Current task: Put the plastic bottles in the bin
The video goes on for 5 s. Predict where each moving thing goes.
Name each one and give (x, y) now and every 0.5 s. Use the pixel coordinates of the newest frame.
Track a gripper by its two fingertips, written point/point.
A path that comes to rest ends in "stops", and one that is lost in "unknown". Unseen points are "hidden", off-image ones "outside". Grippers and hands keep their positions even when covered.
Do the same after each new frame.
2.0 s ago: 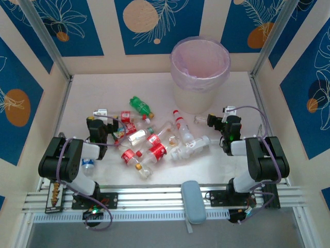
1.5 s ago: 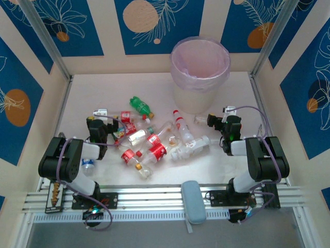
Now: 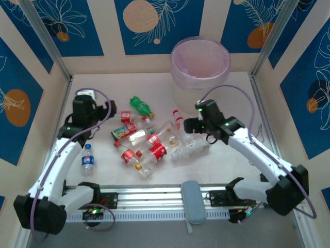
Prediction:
white bottle with red cap: (183, 129) (183, 128) (183, 126) (182, 122) (176, 106) (173, 67) (200, 47) (197, 62) hidden hidden hidden
robot's left gripper: (91, 107)/(110, 102) (115, 123)/(132, 120) (121, 127)/(138, 123) (125, 126)/(141, 122) (129, 118)/(144, 113) (132, 109)/(147, 104) (127, 117)/(144, 114) (113, 121)/(132, 117) (81, 140)/(100, 131) (76, 161)/(93, 149) (84, 164)/(100, 152)
robot's right gripper: (195, 119)/(212, 118) (184, 129)/(196, 128) (185, 125)/(192, 125) (185, 123)/(192, 123) (182, 116)/(190, 114) (184, 76)/(193, 74) (207, 50)/(216, 49) (205, 65)/(213, 65) (200, 74)/(213, 74) (199, 61)/(215, 61) (204, 53)/(222, 54)

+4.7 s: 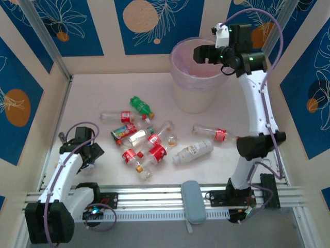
small blue-label bottle: (88, 160) (93, 158) (96, 150) (112, 125) (144, 109) (159, 106) (160, 106) (163, 96) (178, 78) (199, 59) (201, 67)
robot's left gripper: (78, 164)/(94, 152) (88, 161)/(102, 150) (95, 154)/(103, 147) (103, 128)/(110, 123) (149, 111)/(154, 112) (159, 106)/(162, 109) (160, 106)/(164, 108) (153, 105)/(162, 112) (128, 122)/(143, 121) (113, 135)/(130, 130) (113, 146)/(129, 140)
robot's right gripper: (203, 50)/(222, 50) (202, 62)/(219, 62) (204, 63)/(222, 64) (182, 85)/(198, 83) (162, 93)/(176, 94) (158, 94)/(172, 96) (158, 95)/(168, 97) (161, 91)/(171, 93) (181, 54)/(192, 53) (206, 42)/(218, 44) (202, 63)/(212, 64)

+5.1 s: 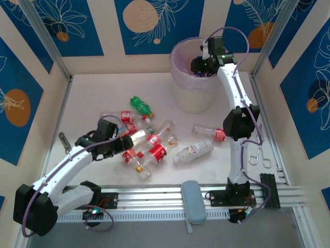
clear cola bottle with red cap: (134, 161) (134, 161) (134, 161) (133, 161) (130, 157) (124, 156) (119, 153) (123, 138) (139, 117) (149, 108) (152, 99)
robot's left gripper: (114, 148)/(129, 142) (117, 152)/(131, 145) (121, 156)/(134, 149) (123, 156)/(134, 149) (121, 153)/(129, 147) (113, 150)/(121, 144) (109, 150)/(117, 146) (111, 132)/(118, 127) (137, 109)/(142, 104) (142, 107)/(148, 101) (127, 109)/(137, 98)
robot's right gripper: (201, 65)/(211, 66) (197, 72)/(211, 72) (196, 59)/(214, 59) (196, 64)/(215, 65) (201, 84)/(219, 86) (177, 100)/(194, 98) (162, 112)/(177, 107) (159, 116)/(172, 112) (152, 119)/(162, 117) (151, 119)/(159, 117) (155, 112)/(162, 111)

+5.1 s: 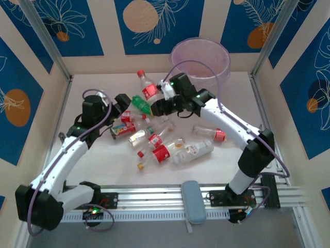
clear cola bottle with red cap: (153, 97) (185, 51) (200, 47) hidden hidden hidden hidden hidden hidden hidden hidden
robot's left gripper: (118, 109)/(128, 97) (111, 119)/(123, 108) (108, 126)/(122, 116) (108, 127)/(123, 117) (109, 127)/(123, 118) (112, 128)/(128, 120) (129, 127)/(145, 127) (150, 146)/(161, 152) (153, 153)/(164, 162) stops
robot's right gripper: (157, 105)/(165, 103) (193, 49)/(201, 48) (203, 57)/(210, 57) (198, 65)/(211, 65) (197, 64)/(212, 64) (200, 46)/(219, 45) (208, 59)/(229, 61) (211, 104)/(228, 108) (218, 113)/(235, 118) (216, 115)/(232, 120) (215, 116)/(232, 121)

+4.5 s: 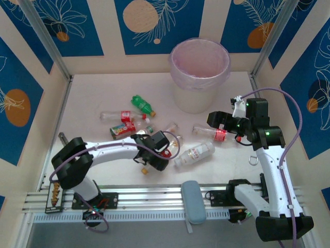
red-label bottle with yellow cap: (163, 154) (164, 152) (165, 139) (165, 129) (164, 128) (165, 124) (174, 103) (195, 66) (206, 52) (201, 67) (198, 70)
robot's left gripper: (152, 154)/(164, 163) (154, 155)/(164, 162) (156, 142)/(167, 148) (155, 133)/(166, 138) (157, 132)/(167, 137) (156, 131)/(169, 137) (144, 127)/(161, 134) (134, 133)/(152, 138) (133, 134)/(151, 139) stops
robot's right gripper: (216, 115)/(232, 120) (215, 116)/(232, 121) (209, 114)/(224, 119) (179, 108)/(192, 112) (172, 101)/(183, 104) (172, 100)/(181, 103) (180, 74)/(190, 75) (208, 30)/(221, 32) (221, 31)/(234, 35) (212, 49)/(224, 52) (208, 53)/(220, 57)

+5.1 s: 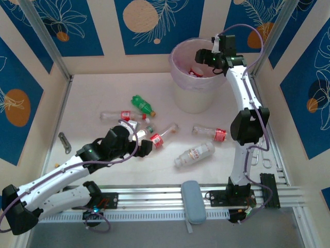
frosted bottle with white cap: (195, 154) (195, 154) (195, 154) (195, 154) (196, 154) (196, 154) (193, 150) (181, 134) (167, 125) (157, 125) (157, 124)
robot's left gripper: (132, 135)/(149, 139) (131, 135)/(149, 139) (134, 138)/(151, 143) (163, 139)/(177, 150) (184, 144)/(195, 158) (187, 150)/(197, 163) (189, 152)/(196, 161) (184, 138)/(192, 146) (155, 129)/(165, 133) stops
robot's right gripper: (206, 54)/(219, 58) (202, 57)/(219, 61) (206, 46)/(226, 49) (219, 75)/(240, 81) (230, 103)/(246, 113) (231, 102)/(244, 112) (232, 103)/(245, 113) (228, 103)/(241, 113) (187, 105)/(200, 109) (161, 106)/(174, 108) (156, 109)/(166, 111)

